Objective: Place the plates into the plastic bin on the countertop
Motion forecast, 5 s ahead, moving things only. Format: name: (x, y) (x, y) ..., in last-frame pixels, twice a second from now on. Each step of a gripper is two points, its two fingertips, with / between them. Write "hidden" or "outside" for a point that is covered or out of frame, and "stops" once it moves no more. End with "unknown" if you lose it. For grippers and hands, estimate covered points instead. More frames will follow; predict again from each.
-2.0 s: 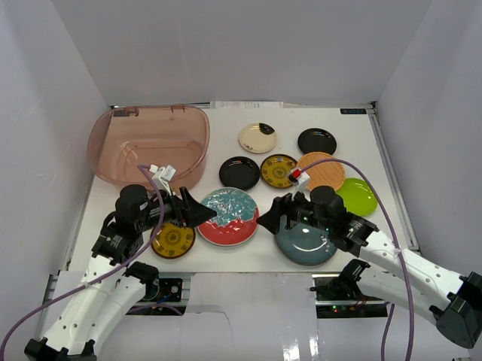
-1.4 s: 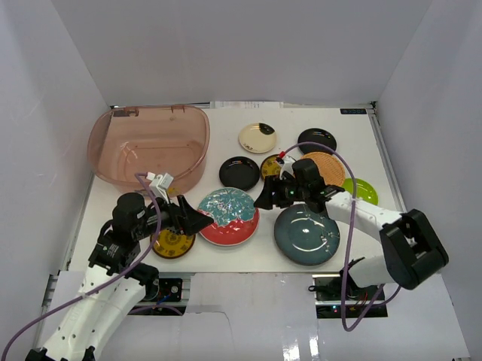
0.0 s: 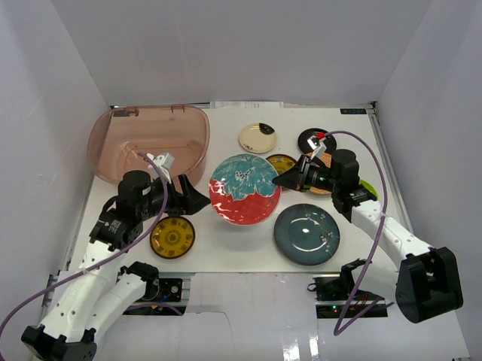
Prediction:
red and teal floral plate: (245, 189) (243, 192) (243, 190) (170, 147) (148, 147) (156, 156) (155, 161) (153, 164) stops
large blue-grey plate: (307, 234) (307, 234) (307, 234) (307, 234) (307, 234) (307, 234) (307, 234) (307, 234) (307, 234) (279, 229) (263, 218)
robot's left gripper: (193, 199)/(210, 199) (215, 206)/(221, 205) (219, 197)/(219, 197) (145, 129)/(145, 129) (140, 161)/(140, 161) (134, 167)/(146, 149) (130, 145)/(147, 130) (247, 211)/(264, 211) (274, 225)/(283, 225) (258, 225)/(258, 225) (236, 208)/(236, 208)
robot's right gripper: (272, 180)/(273, 180) (272, 182)/(272, 182) (271, 186)/(277, 186) (277, 198)/(286, 196) (278, 203)/(289, 202) (272, 209)/(285, 206) (278, 209)/(292, 207) (306, 177)/(316, 176) (300, 187)/(309, 186) (290, 195)/(309, 194) (283, 220)/(300, 220)

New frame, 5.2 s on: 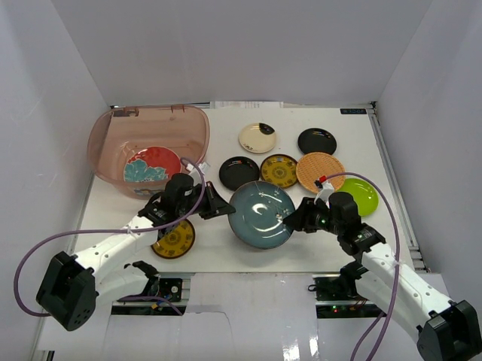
large blue-grey plate: (261, 214) (250, 195) (245, 187) (239, 171) (156, 136) (153, 154) (159, 161) (156, 164) stops
yellow patterned plate: (172, 237) (172, 237) (172, 237) (172, 237) (172, 237) (172, 237) (172, 237) (170, 238) (205, 232) (235, 209) (226, 193)
robot's left gripper: (235, 209)/(235, 209) (224, 190)/(232, 188) (219, 185)/(222, 184) (217, 170)/(217, 170) (135, 143)/(135, 142) (138, 162)/(138, 162) (131, 171)/(145, 155) (125, 162)/(141, 146) (173, 177)/(188, 172) (206, 208)/(216, 206) (219, 208)/(219, 208)
robot's right gripper: (284, 219)/(289, 219) (274, 203)/(275, 203) (269, 190)/(270, 190) (263, 188)/(273, 187) (267, 207)/(279, 204) (241, 233)/(254, 227) (208, 235)/(220, 232) (184, 231)/(191, 231) (229, 226)/(229, 226) (256, 207)/(256, 207) (260, 205)/(260, 205)

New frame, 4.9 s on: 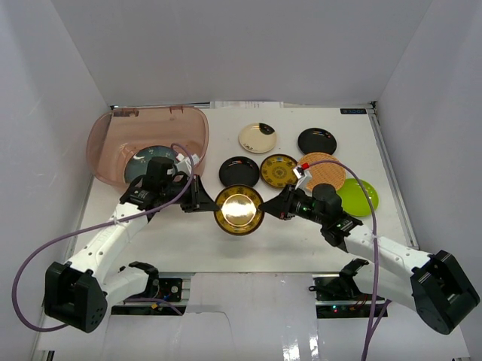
yellow patterned plate: (239, 210) (196, 151) (156, 140) (149, 166) (155, 166) (154, 167) (153, 167) (155, 168) hidden hidden hidden
small black plate: (240, 174) (240, 174) (240, 174) (240, 174) (224, 165) (187, 134) (155, 155) (155, 166) stops
robot's left gripper: (217, 208)/(219, 208) (205, 158)/(205, 158) (141, 154)/(141, 154) (130, 168)/(137, 160) (142, 155)/(154, 145) (169, 139)/(181, 138) (187, 133)/(199, 134) (187, 134)/(200, 133) (251, 169)/(265, 168) (259, 183)/(272, 180) (259, 170)/(259, 170)
robot's right gripper: (259, 206)/(259, 206) (261, 199)/(270, 199) (257, 196)/(267, 201) (250, 183)/(253, 185) (255, 171)/(255, 171) (218, 125)/(218, 125) (170, 149)/(170, 149) (169, 156)/(178, 154) (296, 152)/(297, 152) (317, 156)/(320, 158) (299, 149)/(305, 152)

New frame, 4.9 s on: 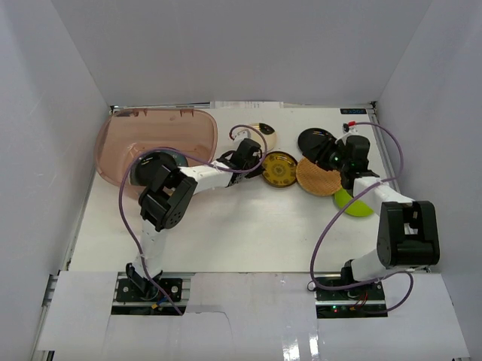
yellow patterned plate: (279, 169) (256, 180) (196, 139) (166, 147) (156, 165) (156, 170) hidden hidden hidden hidden hidden
cream plate with black patch: (258, 138) (258, 138) (255, 136) (256, 114) (209, 117) (174, 145) (161, 162) (157, 168) stops
orange woven plate: (320, 174) (320, 175) (320, 175) (320, 175) (320, 175) (320, 175) (320, 175) (320, 175) (320, 175) (320, 175) (294, 180)
robot's left gripper: (261, 169)/(261, 169) (235, 179)/(235, 179) (171, 126)/(171, 126) (139, 150)/(139, 150) (136, 170)/(141, 165) (127, 147)/(145, 131) (166, 129)/(183, 121) (241, 159)/(259, 157) (276, 188)/(295, 185) (296, 177)/(303, 175) (280, 179)/(280, 179)
robot's right gripper: (303, 153)/(309, 155) (277, 138)/(287, 141) (268, 144)/(271, 146) (278, 134)/(278, 134) (233, 116)/(233, 116) (198, 142)/(198, 142) (171, 156)/(180, 155) (277, 135)/(277, 135) (345, 178)/(349, 183) (340, 179)/(344, 183) (356, 181)/(364, 192)

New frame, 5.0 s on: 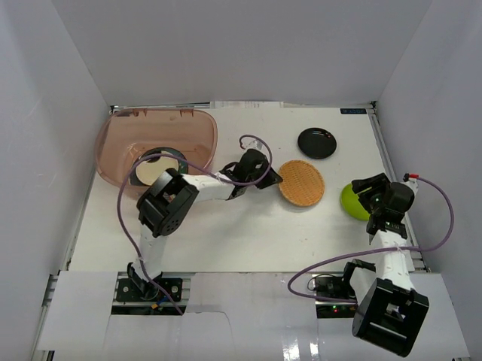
orange woven plate: (300, 183) (231, 157) (165, 150) (161, 161) (159, 166) stops
lime green plate: (362, 201) (358, 194) (349, 190) (269, 156) (203, 148) (159, 166) stops
small black plate: (317, 143) (317, 143) (317, 143) (317, 143) (317, 143) (317, 143) (317, 143) (314, 143) (299, 144) (227, 152) (162, 160)
robot's left gripper: (281, 179)/(281, 179) (215, 121)/(215, 121) (146, 152)/(146, 152) (142, 169)/(144, 167) (131, 169)/(147, 152) (154, 144)/(170, 135) (214, 176)/(223, 185) (226, 198)/(234, 210) (221, 188)/(232, 200) (162, 148)/(187, 150) (144, 156)/(171, 153)
robot's right gripper: (354, 181)/(362, 192) (370, 203)/(377, 219) (360, 206)/(360, 206) (314, 148)/(314, 148) (207, 141)/(207, 141) (170, 157)/(185, 155) (286, 115)/(297, 120) (330, 147)/(337, 154) (319, 136)/(319, 136) (217, 106)/(217, 106) (178, 152)/(178, 152)

